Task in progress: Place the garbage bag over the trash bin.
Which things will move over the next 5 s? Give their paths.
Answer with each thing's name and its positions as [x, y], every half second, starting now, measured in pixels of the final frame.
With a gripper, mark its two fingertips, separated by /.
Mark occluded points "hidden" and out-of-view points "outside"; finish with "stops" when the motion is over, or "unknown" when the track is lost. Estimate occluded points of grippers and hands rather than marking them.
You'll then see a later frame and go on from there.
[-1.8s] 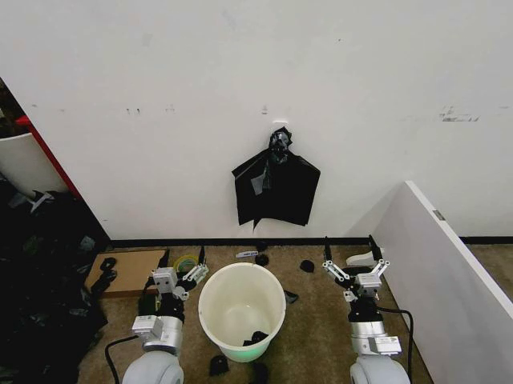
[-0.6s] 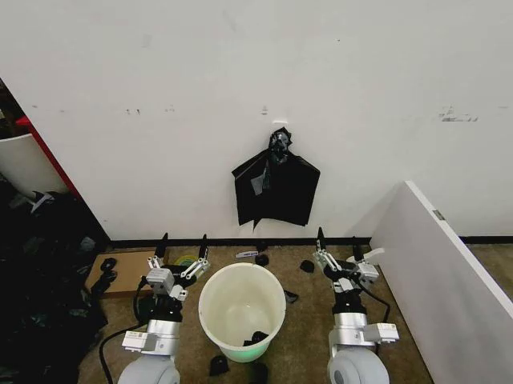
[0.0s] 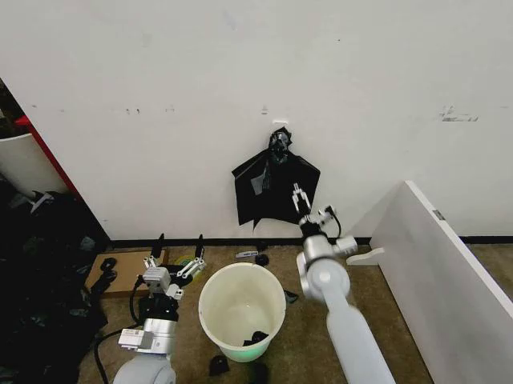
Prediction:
robot's left gripper: [164, 235]/[199, 235] [160, 234]/[195, 234] [156, 235]/[191, 235] [155, 237]/[190, 236] [154, 239]/[189, 237] [155, 240]/[190, 238] [154, 242]/[189, 239] [153, 244]/[188, 241] [153, 246]/[188, 243] [156, 245]/[191, 242] [158, 242]/[193, 239]
robot's right gripper: [302, 197]/[295, 180] [291, 171]/[285, 153] [285, 167]/[279, 157] [282, 160]/[277, 152] [279, 163]/[278, 163] [282, 159]/[280, 155] [286, 165]/[278, 153] [282, 160]/[276, 151] [279, 157]/[279, 157] [270, 195]/[270, 195] [276, 232]/[276, 232]

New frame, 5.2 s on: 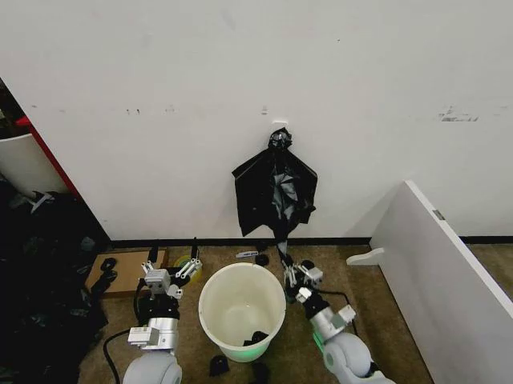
robot's left gripper: [159, 241]/[194, 238] [160, 236]/[194, 234] [160, 236]/[194, 234] [162, 235]/[195, 233] [160, 236]/[194, 234] [155, 234]/[189, 231] [156, 235]/[189, 232] [158, 233]/[191, 230] [175, 214]/[206, 221] [239, 199]/[261, 219] [240, 201]/[263, 216]
robot's right gripper: [280, 250]/[280, 250] [281, 277]/[281, 277] [287, 265]/[278, 272] [310, 272]/[288, 287] [318, 222]/[290, 236] [301, 215]/[277, 234] [304, 214]/[290, 225] [304, 220]/[302, 221] [297, 218]/[297, 218] [289, 219]/[288, 219] [286, 220]/[286, 220]

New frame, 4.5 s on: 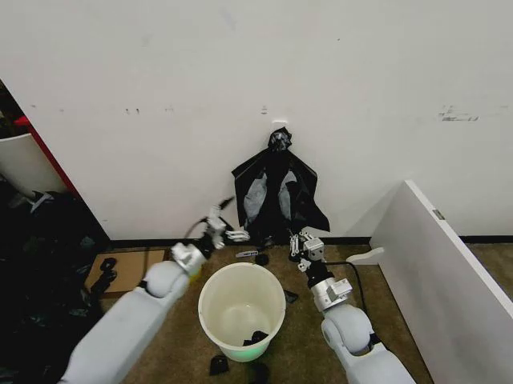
black garbage bag: [280, 200] [280, 200] [281, 201] [275, 208] [267, 217] [260, 224] [258, 236] [253, 261] [246, 255] [242, 258] [236, 268]
robot's left gripper: [239, 199]/[261, 219] [240, 201]/[263, 216] [249, 204]/[260, 211] [241, 207]/[241, 207] [236, 231]/[236, 231] [214, 209]/[214, 209] [213, 215]/[213, 215] [221, 237]/[221, 237] [214, 230]/[214, 230] [212, 230]/[212, 230] [213, 234]/[213, 234]
robot's right gripper: [289, 219]/[288, 219] [286, 220]/[286, 220] [290, 224]/[290, 224] [295, 238]/[295, 238] [294, 255]/[293, 255] [283, 254]/[283, 254] [276, 266]/[276, 266] [257, 282]/[257, 282] [250, 284]/[250, 284] [250, 283]/[250, 283] [243, 284]/[242, 285]

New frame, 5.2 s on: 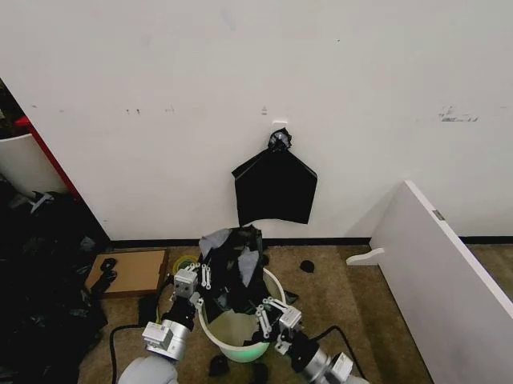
black garbage bag: [233, 272] [235, 286] [236, 299] [237, 311] [234, 313] [231, 316] [235, 319] [244, 322] [246, 329] [243, 326] [240, 323]
robot's left gripper: [211, 237]/[212, 238] [201, 274]/[201, 274] [197, 301]/[197, 301] [187, 308]/[187, 308] [185, 306]/[185, 306] [177, 320]/[177, 320] [186, 310]/[186, 310] [197, 308]/[211, 314] [183, 310]/[209, 326] [176, 299]/[199, 320] [182, 288]/[197, 317]
robot's right gripper: [238, 286]/[238, 287] [273, 309]/[273, 309] [272, 344]/[272, 344] [285, 338]/[285, 339] [279, 360]/[279, 360] [287, 350]/[287, 350] [289, 343]/[289, 344] [293, 334]/[286, 354] [307, 327]/[297, 363] [313, 324]/[304, 359] [320, 310]/[310, 344]

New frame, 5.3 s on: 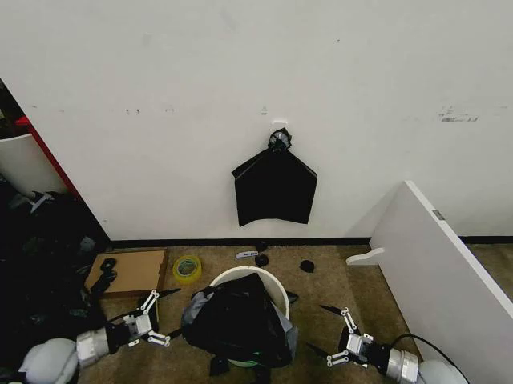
black garbage bag: [240, 322] [240, 322] [240, 322] [240, 322] [240, 321] [244, 319] [255, 312] [267, 304] [270, 302] [267, 304] [266, 304]
white trash bin: [246, 316] [246, 316] [246, 316] [246, 316] [246, 316] [250, 314] [264, 309] [277, 304] stops
robot's left gripper: [178, 289]/[188, 322] [166, 284]/[172, 322] [162, 252]/[187, 281] [157, 254]/[183, 281] [157, 256]/[184, 282] [155, 258]/[183, 283] [158, 259]/[185, 283] [174, 259]/[200, 284] [176, 257]/[201, 282] [187, 257]/[211, 281] [186, 268]/[212, 288]
robot's right gripper: [321, 308]/[310, 342] [335, 271]/[315, 295] [300, 252]/[278, 264] [288, 264]/[269, 276] [282, 272]/[265, 281] [282, 283]/[275, 285] [292, 283]/[291, 283] [320, 301]/[319, 300] [313, 308]/[309, 305] [331, 265]/[307, 263] [307, 269]/[279, 273]

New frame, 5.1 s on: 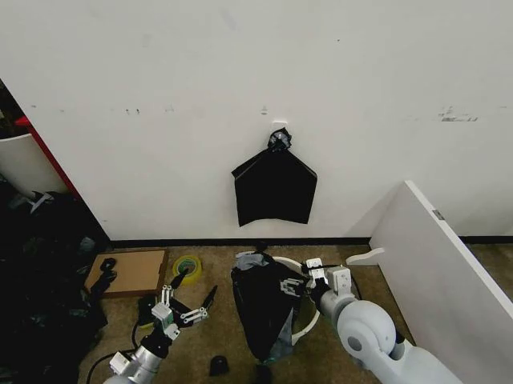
black garbage bag: [266, 304] [266, 304] [266, 304] [267, 304] [262, 308] [254, 302] [247, 288] [251, 284] [249, 286] [249, 284] [250, 282]
white trash bin: [278, 304] [278, 304] [278, 304] [279, 304] [275, 308] [267, 304] [260, 292] [261, 289] [261, 291] [261, 289] [263, 287]
robot's left gripper: [186, 269]/[213, 285] [214, 274]/[241, 278] [227, 295]/[255, 296] [233, 292]/[256, 293] [243, 297]/[250, 297] [225, 274]/[227, 274] [228, 258]/[229, 259] [236, 256]/[237, 257] [234, 258]/[236, 258] [231, 261]/[232, 262] [238, 264]/[239, 265]
robot's right gripper: [307, 269]/[280, 274] [318, 263]/[289, 269] [318, 264]/[289, 271] [318, 268]/[288, 274] [318, 268]/[289, 274] [317, 239]/[285, 249] [289, 243]/[263, 268] [280, 249]/[265, 266] [277, 251]/[272, 256] [276, 246]/[276, 246] [291, 255]/[291, 255]

